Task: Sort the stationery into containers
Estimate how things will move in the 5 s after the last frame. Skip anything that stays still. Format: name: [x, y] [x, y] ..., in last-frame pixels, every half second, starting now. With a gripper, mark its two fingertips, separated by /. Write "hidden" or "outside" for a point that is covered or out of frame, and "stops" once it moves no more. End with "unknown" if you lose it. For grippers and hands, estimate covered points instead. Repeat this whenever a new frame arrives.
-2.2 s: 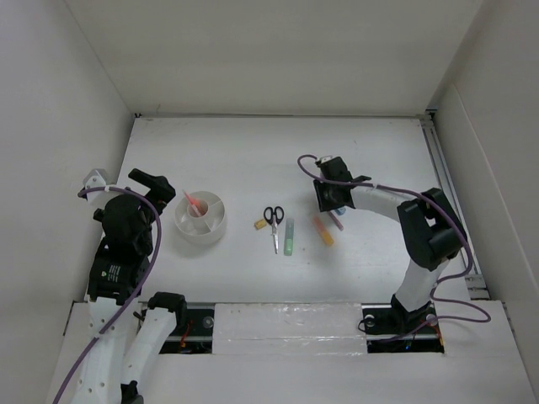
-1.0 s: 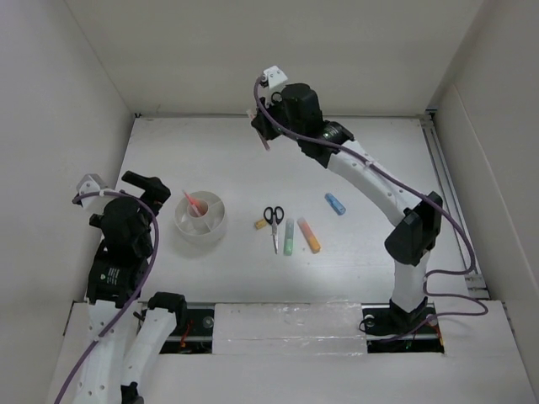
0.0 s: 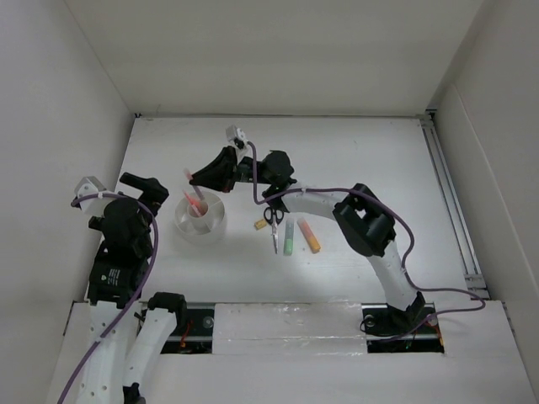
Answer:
mauve pen: [194, 184] [189, 186] [190, 194] [191, 196] [192, 201] [190, 205] stops
robot's right gripper: [190, 180]/[190, 179] [185, 182]/[185, 180] [186, 189]/[186, 188] [187, 191]/[187, 190] [191, 202]/[191, 193] [202, 207]/[202, 185] [235, 182]/[257, 168] [258, 224]/[279, 211] [254, 227]/[271, 216] [249, 227]/[264, 218] [249, 229]/[264, 220]

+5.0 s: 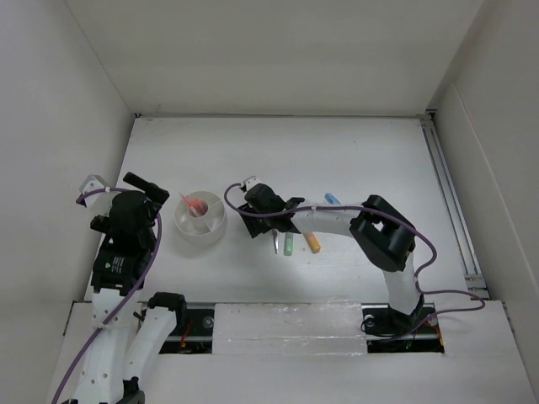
robot's right gripper: [249, 229]/[264, 220] [251, 229]/[264, 221] [255, 227]/[263, 223] [258, 228]/[266, 224] [232, 186]/[241, 182] [213, 177]/[222, 174] [206, 185]/[215, 181] [205, 188]/[214, 184] [203, 192]/[211, 188] stops

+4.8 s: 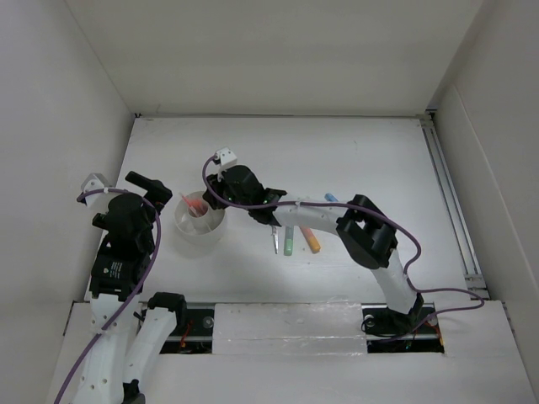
black-handled scissors: [275, 226] [275, 226] [275, 226] [275, 226] [275, 226] [275, 226] [275, 226] [275, 226] [275, 226] [274, 226] [263, 201]
robot's left gripper: [135, 208]/[158, 181] [135, 208]/[158, 181] [135, 208]/[158, 181] [135, 208]/[158, 181] [135, 208]/[158, 181] [134, 207]/[158, 181] [135, 207]/[158, 181] [138, 203]/[163, 178] [139, 202]/[164, 178] [140, 202]/[164, 178] [150, 195]/[177, 176]
robot's right gripper: [204, 195]/[212, 191] [203, 196]/[211, 192] [203, 196]/[211, 192] [202, 197]/[212, 192] [201, 197]/[213, 191] [210, 187]/[228, 180] [245, 170]/[271, 164] [285, 191]/[298, 189] [283, 203]/[293, 200] [282, 210]/[286, 209] [279, 200]/[279, 200]

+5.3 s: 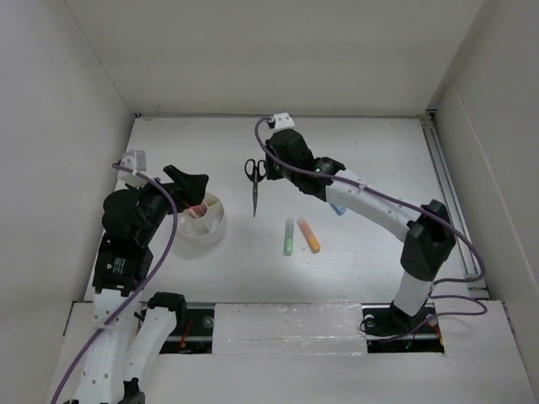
black-handled scissors: [255, 183] [246, 194] [237, 204] [228, 199] [220, 195] [179, 195] [152, 198] [157, 198] [167, 195] [172, 194] [178, 198]
robot's left gripper: [178, 182]/[206, 175] [211, 183]/[233, 190] [221, 185]/[239, 192] [231, 188]/[234, 189] [222, 178]/[223, 178] [161, 172]/[162, 171] [117, 187]/[118, 185] [120, 176]/[121, 174] [138, 162]/[140, 160] [153, 167]/[155, 166] [161, 173]/[163, 172]
robot's right gripper: [267, 165]/[267, 165] [253, 166]/[253, 166] [243, 175]/[243, 175] [236, 179]/[236, 179] [223, 183]/[239, 171] [254, 179]/[281, 164] [273, 194]/[298, 176] [285, 208]/[306, 185] [292, 214]/[312, 190] stops

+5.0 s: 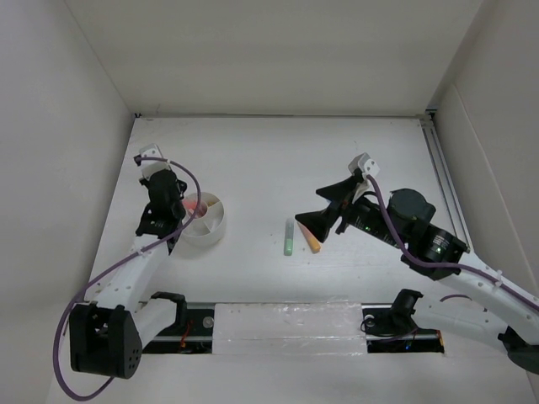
black-handled scissors: [178, 198] [181, 196] [184, 195] [186, 195] [188, 190] [186, 179] [187, 179] [187, 179] [185, 180] [174, 181] [174, 179]
robot's left gripper: [162, 174]/[164, 173] [166, 179]/[168, 178] [168, 183]/[170, 182] [169, 182]/[175, 180] [171, 182]/[174, 180] [143, 155]/[173, 139] [146, 156]/[171, 140] [164, 187]/[188, 175] [169, 192]/[191, 182] [170, 185]/[179, 181] [172, 183]/[176, 181]
robot's right gripper: [296, 214]/[316, 190] [301, 213]/[321, 190] [302, 213]/[322, 189] [302, 213]/[322, 189] [303, 212]/[323, 188] [290, 201]/[313, 180] [279, 192]/[304, 174] stops

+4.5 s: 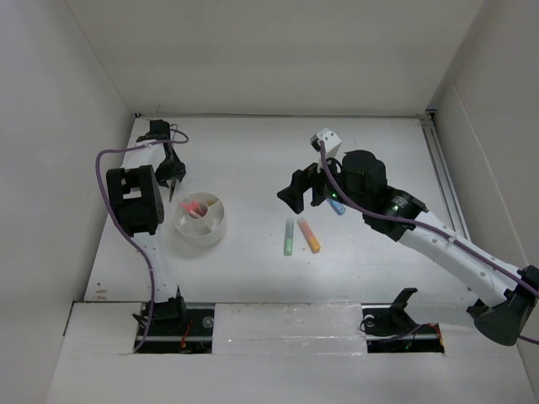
black-handled scissors: [174, 181] [174, 179] [173, 179] [173, 178] [173, 178] [172, 178] [172, 178] [169, 181] [153, 162] [158, 154] [168, 174]
robot's left gripper: [170, 185]/[179, 181] [172, 183]/[176, 181] [163, 186]/[184, 176] [135, 183]/[153, 167] [142, 182]/[159, 167] [147, 182]/[162, 170] [150, 180]/[158, 175] [156, 177]/[156, 177] [130, 161]/[131, 160] [131, 138]/[132, 137] [126, 165]/[126, 165]
robot's right gripper: [278, 192]/[301, 175] [278, 193]/[300, 175] [278, 193]/[300, 175] [277, 195]/[299, 176] [276, 196]/[297, 177] [278, 195]/[299, 175] [283, 194]/[304, 172] [287, 192]/[308, 170] [285, 193]/[305, 171] [265, 197]/[280, 174] [274, 202]/[287, 177]

